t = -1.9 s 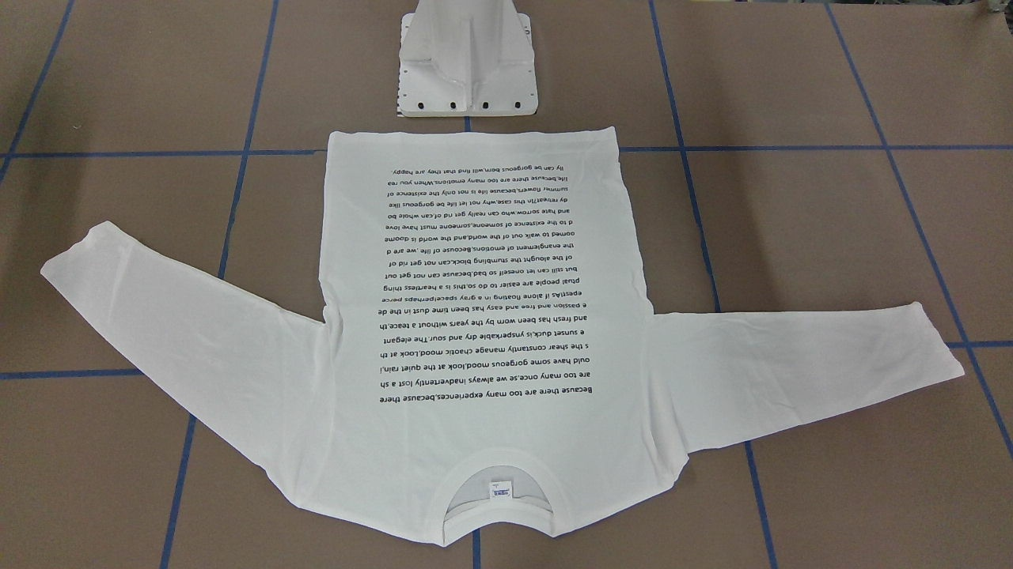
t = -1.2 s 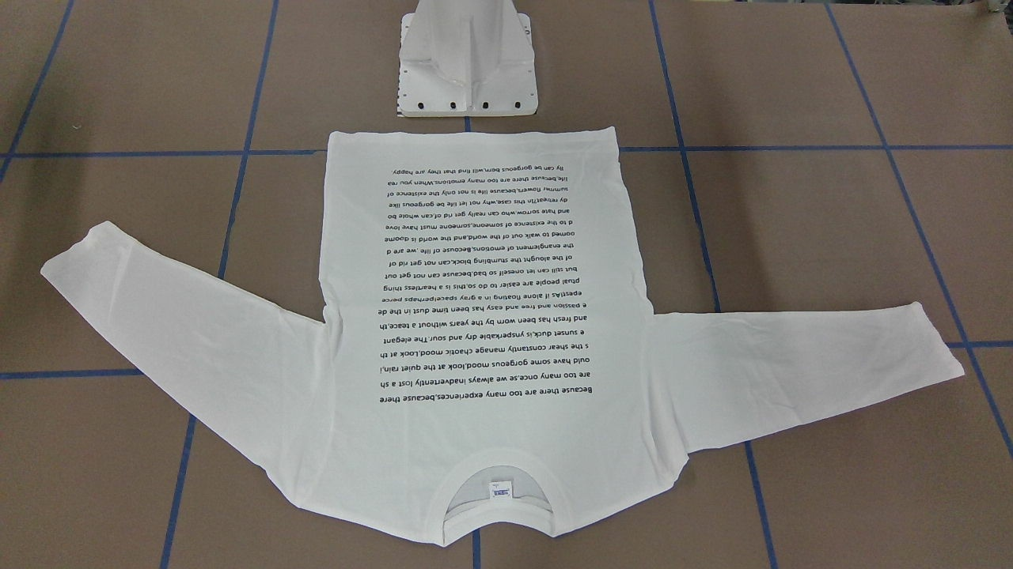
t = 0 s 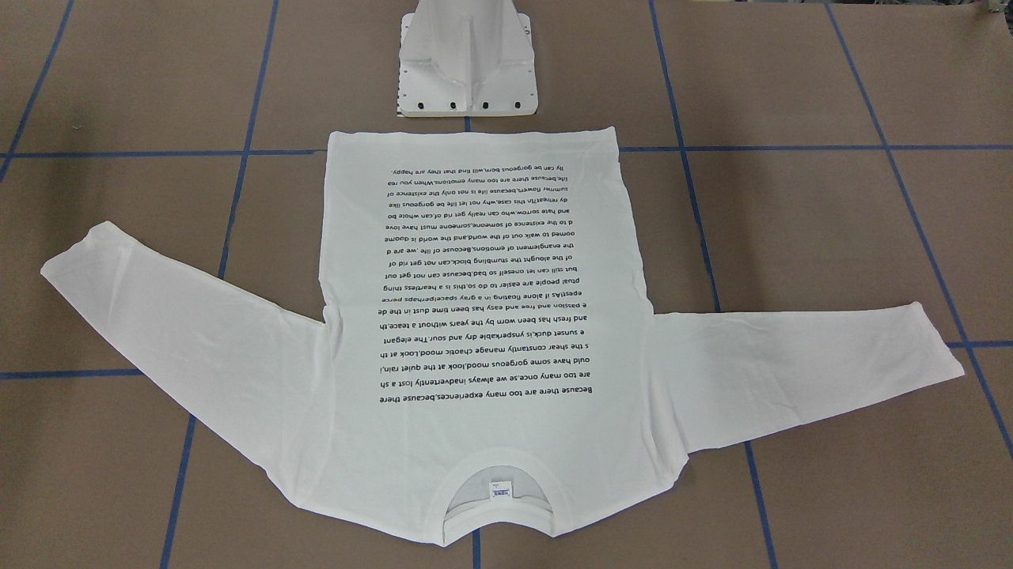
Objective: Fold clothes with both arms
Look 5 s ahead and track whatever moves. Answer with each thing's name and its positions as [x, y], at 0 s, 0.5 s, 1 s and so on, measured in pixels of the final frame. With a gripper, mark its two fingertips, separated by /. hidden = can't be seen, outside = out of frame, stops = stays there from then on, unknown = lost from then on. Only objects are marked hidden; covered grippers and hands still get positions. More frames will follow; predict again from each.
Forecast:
white long-sleeved printed shirt: [488, 340] [488, 340] [488, 340] [488, 340] [488, 340] [488, 340] [488, 340] [488, 340] [491, 341] [498, 342] [512, 344]
robot's right gripper: outside [50, 248]/outside [74, 256]/[21, 259] [73, 271]/[29, 273] [73, 273]/[31, 275] [71, 273]/[31, 274] [61, 274]/[51, 275] [66, 274]/[64, 274] [80, 277]/[78, 277] [156, 288]/[154, 288] [296, 311]/[294, 311]

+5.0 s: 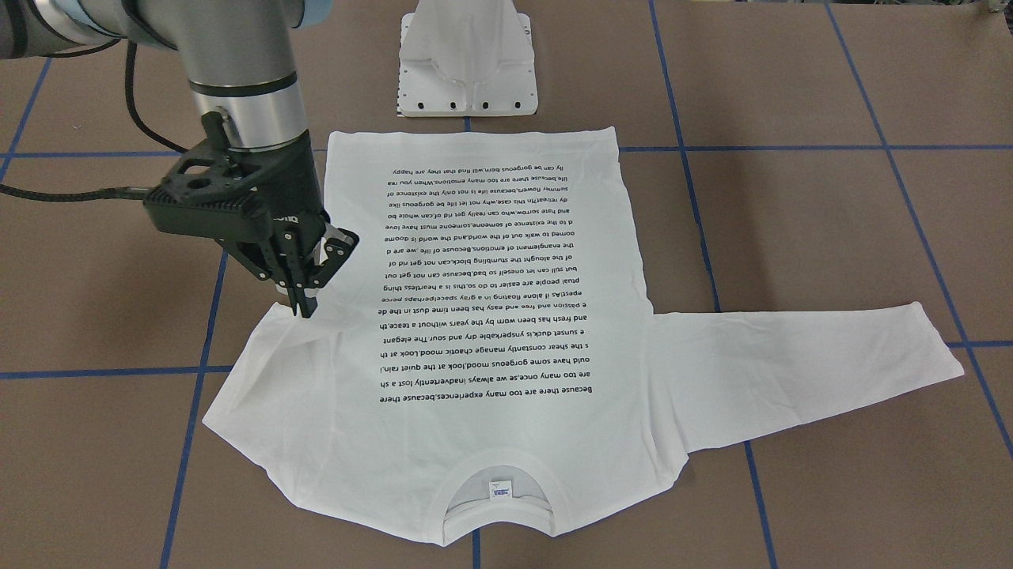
robot's left gripper: outside outside outside outside outside outside outside outside outside/[998, 270] outside/[963, 294] [965, 306]/[912, 297]
robot's right gripper: [304, 313]/[301, 313] [451, 363]/[449, 363] [563, 368]/[561, 368] [601, 329]/[599, 330] [622, 311]/[620, 311] [670, 297]/[630, 300] [643, 315]/[575, 314] [482, 348]/[409, 351] [250, 312]/[172, 330] [161, 279]/[85, 299] [155, 278]/[79, 297]

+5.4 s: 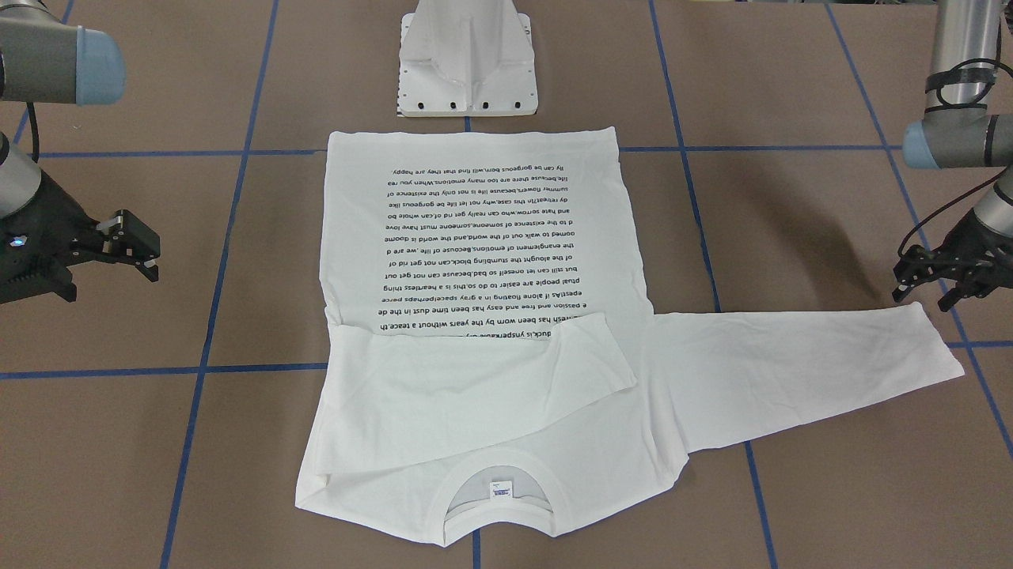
white long-sleeved printed shirt: [530, 345] [530, 345] [530, 345] [529, 345] [526, 345] [513, 343] [500, 341] [489, 338] stops
robot's left gripper: [940, 309]/[895, 300] [927, 312]/[890, 304] [915, 312]/[896, 308] [892, 317]/[891, 317] [857, 320]/[856, 319] [761, 321]/[760, 321] [618, 314]/[617, 314] [493, 304]/[492, 304] [426, 268]/[425, 267] [401, 251]/[399, 251] [399, 260]/[376, 251]

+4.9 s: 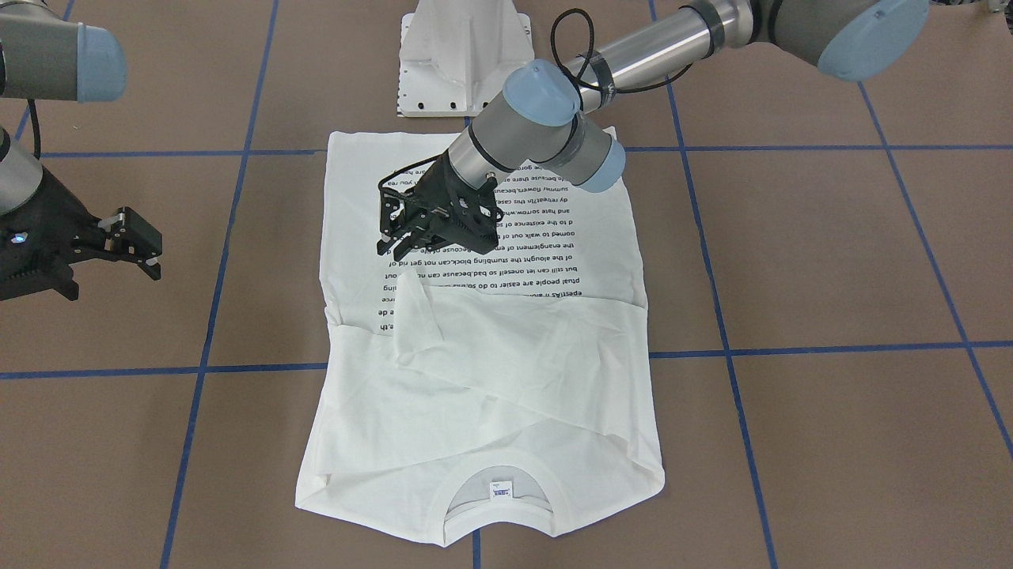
robot's left gripper: [389, 256]/[383, 253] [455, 271]/[406, 250] [552, 268]/[499, 244] [646, 267]/[591, 238] [661, 268]/[606, 238] stops
robot's right gripper: [157, 275]/[81, 294] [181, 278]/[106, 296] [303, 287]/[233, 298] [407, 317]/[342, 319] [447, 330]/[387, 328] [446, 326]/[390, 323] [456, 336]/[399, 332] [447, 344]/[391, 339] [439, 346]/[384, 342] [399, 337]/[343, 334] [390, 340]/[332, 337]

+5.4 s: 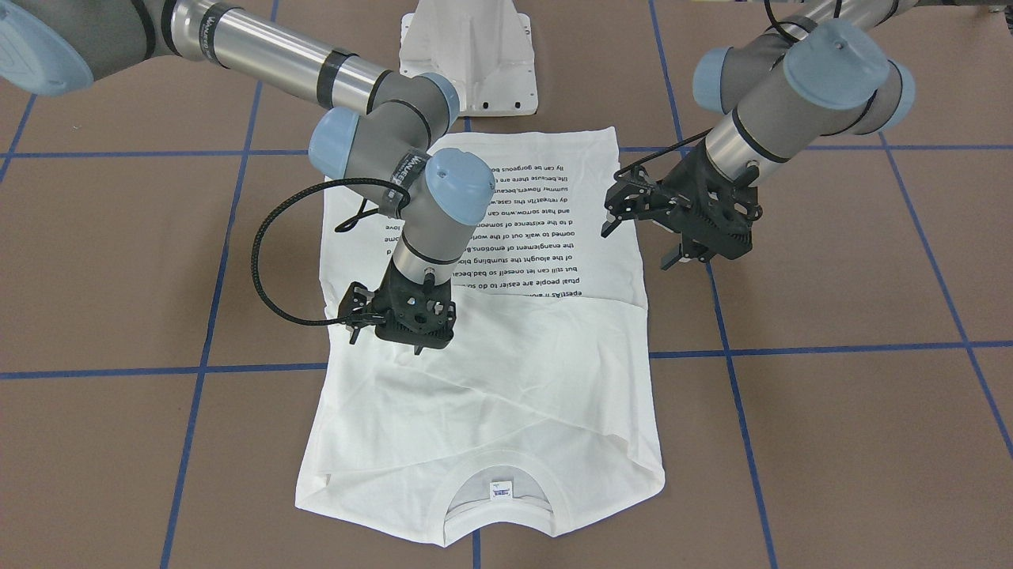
robot's left gripper: [659, 265]/[605, 235] [658, 265]/[605, 235] [658, 265]/[605, 235] [658, 265]/[604, 234] [658, 263]/[604, 233] [659, 263]/[604, 233] [684, 250]/[631, 224] [694, 197]/[643, 178] [644, 166]/[597, 158] [628, 159]/[588, 154] [621, 154]/[593, 151]
robot's right gripper: [414, 351]/[355, 341] [421, 360]/[365, 346] [410, 357]/[355, 341] [398, 348]/[343, 334] [371, 337]/[315, 328] [370, 335]/[310, 330] [360, 275]/[298, 277] [342, 189]/[285, 190] [350, 165]/[295, 166] stops

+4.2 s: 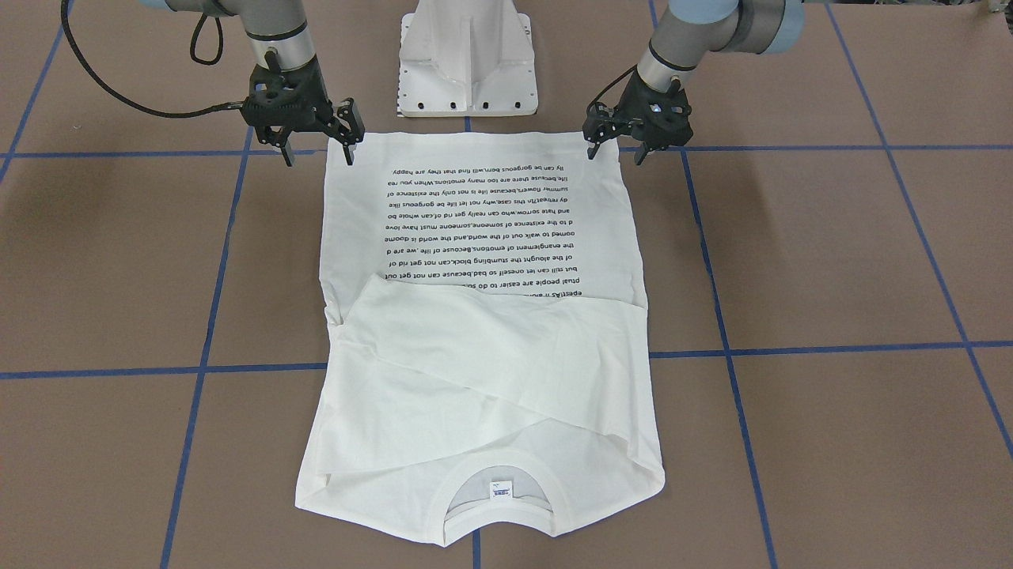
robot's left gripper: [634, 164]/[590, 158] [624, 157]/[590, 153] [622, 152]/[593, 149] [613, 150]/[601, 149] [608, 136]/[608, 136] [607, 131]/[607, 131] stops
robot's right gripper: [350, 164]/[295, 165] [349, 165]/[294, 166] [348, 166]/[293, 166] [347, 166]/[293, 167] [351, 163]/[297, 163] [356, 154]/[308, 152] [356, 154]/[316, 152] [359, 149]/[322, 147] [356, 149]/[326, 147] [355, 149]/[327, 148] [348, 148]/[343, 148]

